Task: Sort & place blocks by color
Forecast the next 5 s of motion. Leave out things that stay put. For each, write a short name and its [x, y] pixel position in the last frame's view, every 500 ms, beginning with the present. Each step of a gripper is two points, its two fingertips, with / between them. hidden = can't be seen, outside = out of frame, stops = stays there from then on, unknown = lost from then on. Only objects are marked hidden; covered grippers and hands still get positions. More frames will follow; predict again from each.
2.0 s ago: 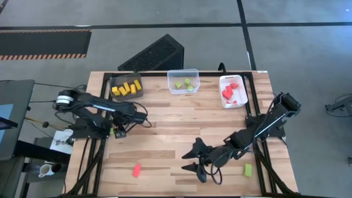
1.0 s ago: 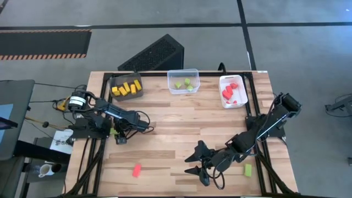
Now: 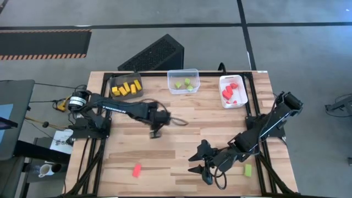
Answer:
green block: hidden [188, 85] [184, 79] [182, 78] [183, 81] stops
robot's left gripper: [157, 120]/[158, 123] [184, 87]/[186, 89] [181, 75]/[184, 76] [178, 71]/[183, 75] [172, 89]/[174, 96] [151, 134]/[150, 143] [137, 158]/[144, 165] [133, 166]/[141, 171] [133, 168]/[141, 171] [135, 168]/[138, 169] [156, 150]/[158, 152]
robot's right gripper: [188, 170]/[189, 160] [191, 173]/[191, 163] [188, 169]/[190, 160] [188, 169]/[190, 160] [188, 168]/[190, 160] [189, 170]/[190, 160] [193, 173]/[193, 162] [197, 177]/[196, 166] [198, 178]/[197, 167] [199, 176]/[198, 165] [190, 164]/[191, 154]

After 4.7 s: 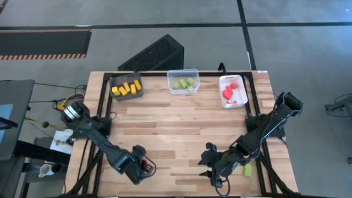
red block: hidden hidden [162, 156] [165, 148] [167, 143] [166, 144] [166, 144] [166, 144] [173, 146] [200, 115] [223, 97]
robot's left gripper: [141, 164]/[144, 166] [161, 150]/[162, 153] [163, 157]/[162, 160] [168, 147]/[166, 149] [169, 142]/[168, 144] [169, 141]/[168, 143] [168, 141]/[167, 142] [169, 141]/[168, 142] [175, 141]/[174, 142] [160, 116]/[162, 120] [150, 101]/[153, 107]
robot's right gripper: [199, 175]/[199, 164] [182, 160]/[181, 150] [175, 160]/[172, 147] [172, 151]/[169, 140] [173, 147]/[168, 137] [171, 142]/[169, 138] [171, 146]/[168, 140] [172, 148]/[168, 142] [176, 147]/[174, 145] [199, 119]/[199, 117] [229, 88]/[230, 87]

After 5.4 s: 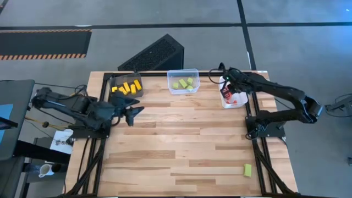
green block: [248, 170] [248, 170] [248, 170] [248, 170] [249, 170] [250, 170] [246, 174] [246, 174] [244, 171] [229, 159] [215, 146]
robot's left gripper: [140, 102]/[144, 107] [139, 106]/[142, 112] [137, 106]/[141, 113] [143, 117]/[145, 124] [146, 118]/[147, 124] [146, 118]/[147, 124] [147, 116]/[148, 122] stops
robot's right gripper: [231, 87]/[234, 86] [229, 88]/[237, 84] [218, 95]/[226, 91] [218, 143]/[225, 138] [245, 172]/[254, 166] [247, 170]/[256, 165] [230, 169]/[239, 165] [242, 173]/[250, 167] [244, 177]/[251, 171] [244, 177]/[248, 171] [220, 159]/[223, 157]

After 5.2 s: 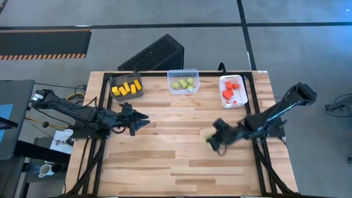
green block: [209, 141] [196, 104] [187, 82] [181, 83] [178, 86] stops
robot's left gripper: [149, 117]/[150, 121] [149, 118]/[151, 122] [149, 112]/[151, 116] [150, 113]/[151, 117] [145, 116]/[145, 122] [136, 113]/[135, 119] [125, 105]/[123, 111] [124, 99]/[123, 104] [126, 98]/[126, 102] [134, 107]/[134, 107] [136, 111]/[136, 111]
robot's right gripper: [207, 142]/[209, 140] [192, 97]/[194, 96] [184, 79]/[186, 77] [183, 77]/[189, 72] [182, 91]/[187, 83] [183, 119]/[186, 109] [193, 126]/[196, 115] [208, 115]/[209, 109] [214, 107]/[214, 107] [215, 112]/[215, 112] [217, 118]/[217, 118]

